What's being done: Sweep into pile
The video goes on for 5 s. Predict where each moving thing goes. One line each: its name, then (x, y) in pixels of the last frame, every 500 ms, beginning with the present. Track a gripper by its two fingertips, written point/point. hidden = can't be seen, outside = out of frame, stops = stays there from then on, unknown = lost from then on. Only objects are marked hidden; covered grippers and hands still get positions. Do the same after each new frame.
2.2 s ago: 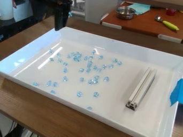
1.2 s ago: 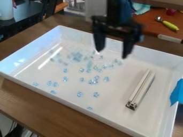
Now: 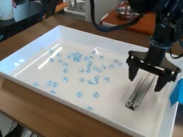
silver metal bar: (142, 89) (129, 83) (107, 74) (80, 65) (59, 53) (56, 46) (86, 67) (116, 88) (106, 95) (91, 90) (73, 82)
blue crystal beads: (81, 70) (80, 69) (78, 69) (71, 67) (66, 67) (66, 67) (66, 67) (66, 67) (66, 67) (64, 66) (62, 66)
black robot gripper: (131, 81)/(157, 92) (123, 76)/(138, 83) (105, 67)/(115, 71) (79, 57)/(89, 61) (58, 46)/(67, 50) (54, 40)/(64, 43) (84, 60)/(95, 64) (114, 81)/(126, 86) (104, 88)/(116, 93) (90, 81)/(102, 87) (72, 74)/(82, 79)

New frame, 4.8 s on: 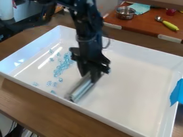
silver metal bar: (83, 86) (58, 76) (35, 67) (47, 57) (89, 49) (98, 56) (90, 54) (80, 47) (75, 39) (70, 31) (76, 33)
blue crystal beads: (63, 66) (58, 64) (49, 60) (48, 60) (48, 60) (49, 60) (50, 58) (49, 57) (48, 57) (46, 57) (46, 57)
black robot gripper: (83, 77)/(94, 83) (56, 69)/(66, 74) (33, 59)/(42, 65) (44, 49)/(54, 53) (86, 43)/(97, 45) (95, 52)/(106, 54) (86, 51)/(96, 52) (76, 45)/(86, 45) (70, 38)/(80, 37) (64, 31)/(75, 29) (68, 33)/(78, 30)

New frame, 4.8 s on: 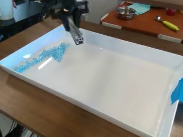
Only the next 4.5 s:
silver metal bar: (75, 31) (77, 36) (77, 41) (72, 47) (56, 53) (49, 56) (80, 54) (113, 67) (132, 78) (130, 86)
blue crystal beads: (46, 57) (46, 57) (45, 57) (43, 59) (38, 61) (34, 63) stops
black robot gripper: (67, 31)/(78, 28) (70, 35)/(79, 33) (70, 40)/(79, 37) (65, 46)/(74, 43) (50, 52)/(60, 51) (43, 55)/(54, 54) (73, 53)/(85, 51) (106, 64)/(119, 64) (124, 75)/(141, 78) (121, 84)/(144, 92)

